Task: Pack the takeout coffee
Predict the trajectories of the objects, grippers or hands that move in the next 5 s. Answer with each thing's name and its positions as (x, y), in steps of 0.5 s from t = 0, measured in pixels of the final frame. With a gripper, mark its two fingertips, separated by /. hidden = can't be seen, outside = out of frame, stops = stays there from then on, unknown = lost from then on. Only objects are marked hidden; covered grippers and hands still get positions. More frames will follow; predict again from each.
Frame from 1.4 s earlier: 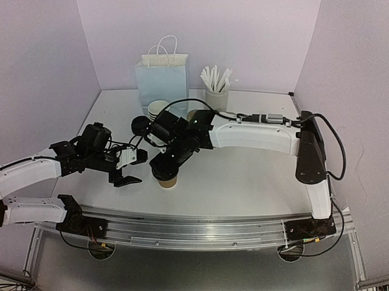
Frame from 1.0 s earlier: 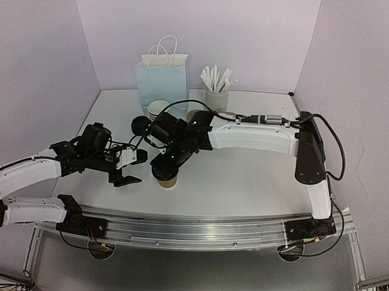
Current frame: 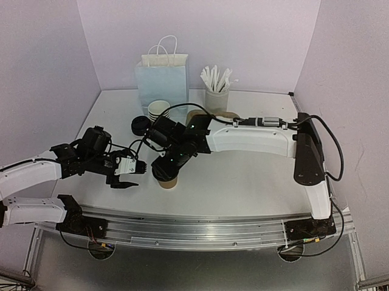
brown coffee cup with black lid: (166, 175) (188, 156) (210, 137) (233, 118) (289, 103) (308, 119) (302, 132) (300, 130) stops
left gripper: (139, 185)/(140, 165) (138, 186)/(140, 165) (137, 186)/(140, 164) (137, 187)/(140, 163) (137, 186)/(140, 162) (138, 184)/(140, 160) (137, 184)/(140, 159) (137, 184)/(140, 159) (140, 175)/(142, 152) (145, 119)/(137, 100) (153, 71)/(141, 56)
right gripper: (153, 167)/(173, 178) (176, 147)/(197, 157) (199, 127)/(220, 137) (222, 107)/(243, 117) (279, 94)/(300, 101) (300, 110)/(320, 117) (295, 122)/(316, 130) (292, 120)/(316, 129) (288, 102)/(312, 112) (268, 89)/(292, 98) (257, 87)/(280, 97)

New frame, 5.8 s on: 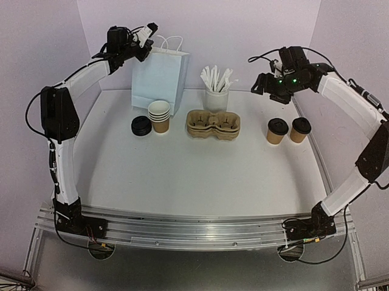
light blue paper bag: (159, 79) (140, 47) (155, 58) (167, 148) (198, 139) (187, 156) stops
left gripper: (152, 49)/(153, 44) (140, 16)/(139, 14) (128, 3)/(126, 1) (178, 81)/(176, 78) (177, 114)/(176, 111) (161, 126)/(160, 116) (144, 137)/(141, 110) (128, 123)/(121, 104) (133, 123)/(130, 114) (135, 123)/(134, 118) (135, 124)/(134, 119)
right gripper: (252, 92)/(273, 100) (246, 90)/(267, 98) (240, 83)/(258, 93) (235, 100)/(255, 109) (232, 104)/(251, 112) (219, 98)/(240, 106) (208, 105)/(230, 111) (203, 111)/(225, 115) (206, 116)/(224, 120) (209, 119)/(221, 121) (211, 119)/(219, 121)

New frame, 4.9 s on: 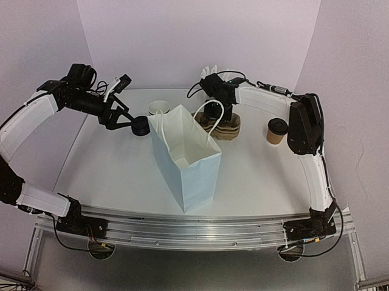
brown cardboard cup carrier: (214, 121) (214, 121) (215, 120) (216, 119) (217, 117) (217, 106) (220, 67) (203, 93) (189, 118) (190, 136) (193, 150)
left gripper: (135, 124)/(134, 119) (135, 124)/(134, 119) (135, 124)/(134, 119) (135, 124)/(134, 119) (135, 124)/(134, 119) (136, 121)/(135, 117) (141, 107)/(140, 104) (165, 104)/(165, 101) (168, 117)/(169, 113) stops
right gripper: (211, 119)/(219, 121) (212, 119)/(218, 120) (213, 118)/(218, 119) (214, 117)/(219, 118) (214, 115)/(220, 116) (214, 104)/(219, 105) (219, 57)/(221, 61) (201, 81)/(202, 84) (182, 110)/(185, 113) (182, 127)/(185, 131) (183, 145)/(186, 149)

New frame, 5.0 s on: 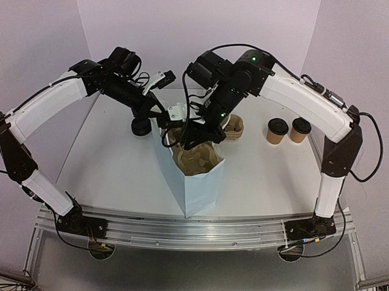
light blue paper bag: (189, 161) (189, 162) (189, 162) (190, 162) (190, 162) (189, 162) (194, 161) (190, 157) (189, 154) stops
brown cardboard cup carrier: (193, 150) (193, 156) (193, 158) (193, 161) (193, 164) (192, 165) (195, 164) (189, 167) hidden hidden hidden
left gripper: (165, 116)/(167, 113) (167, 118)/(168, 115) (166, 118)/(168, 115) (166, 118)/(168, 115) (166, 118)/(168, 116) (165, 118)/(166, 115) (161, 118)/(163, 115) (157, 121)/(159, 118) (156, 123)/(157, 120) (155, 125)/(156, 122) (154, 126)/(155, 123)
right gripper: (183, 145)/(186, 149) (182, 157)/(186, 160) (183, 160)/(187, 162) (182, 164)/(186, 167) (181, 166)/(187, 169) (178, 163)/(192, 169) (182, 147)/(197, 152) (184, 144)/(198, 144) (188, 144)/(201, 147) (195, 145)/(208, 148) (196, 134)/(211, 137)

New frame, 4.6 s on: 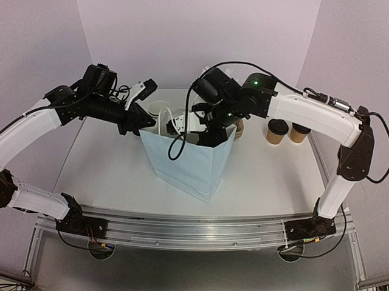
light blue paper bag: (189, 152) (189, 153) (186, 152) (184, 150) (183, 150) (182, 149) (182, 149) (182, 149) (182, 149) (181, 147) (180, 143)
left gripper: (155, 125)/(156, 122) (154, 127)/(154, 124) (152, 126)/(152, 123) (150, 124)/(151, 121) (150, 122)/(151, 119) (151, 121)/(151, 117) (161, 106)/(154, 89) (170, 110)/(172, 92) (169, 116)/(172, 106) (169, 114)/(172, 109) (167, 111)/(170, 109)
right gripper: (196, 145)/(210, 149) (195, 130)/(211, 132) (189, 121)/(205, 125) (182, 115)/(197, 121) (203, 104)/(217, 111) (224, 92)/(237, 101) (248, 95)/(273, 104) (272, 105)/(296, 112) (273, 111)/(296, 117) (273, 113)/(296, 119) (272, 115)/(295, 120)

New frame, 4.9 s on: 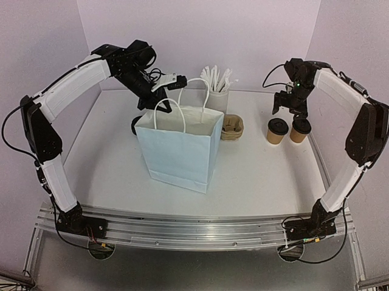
brown coffee cup with black lid: (277, 131) (277, 131) (277, 131) (277, 131) (277, 135) (270, 131) (250, 124) (218, 136) (184, 136) (167, 144) (170, 151)
light blue paper bag: (180, 145) (179, 138) (178, 132) (179, 132) (175, 143) (174, 148) (174, 142) (177, 143) (177, 143) (176, 144) (175, 145)
brown cardboard cup carrier: hidden hidden (180, 139) (181, 139) (180, 149) (178, 146) (176, 143) (178, 148) stops
left gripper: (169, 112)/(171, 110) (163, 109)/(166, 107) (159, 107)/(162, 105) (159, 107)/(162, 105) (157, 121)/(159, 119) (156, 127)/(158, 124) (156, 123)/(157, 120) (158, 124)/(160, 121) (158, 124)/(159, 121) (154, 124)/(156, 122) (153, 124)/(154, 122)
right gripper: (273, 114)/(295, 119) (271, 118)/(293, 123) (269, 121)/(290, 126) (270, 122)/(289, 127) (270, 125)/(290, 130) (263, 121)/(283, 128) (247, 110)/(263, 123) (223, 121)/(234, 137) (185, 126)/(198, 146) (162, 136)/(177, 157) (162, 145)/(180, 163)

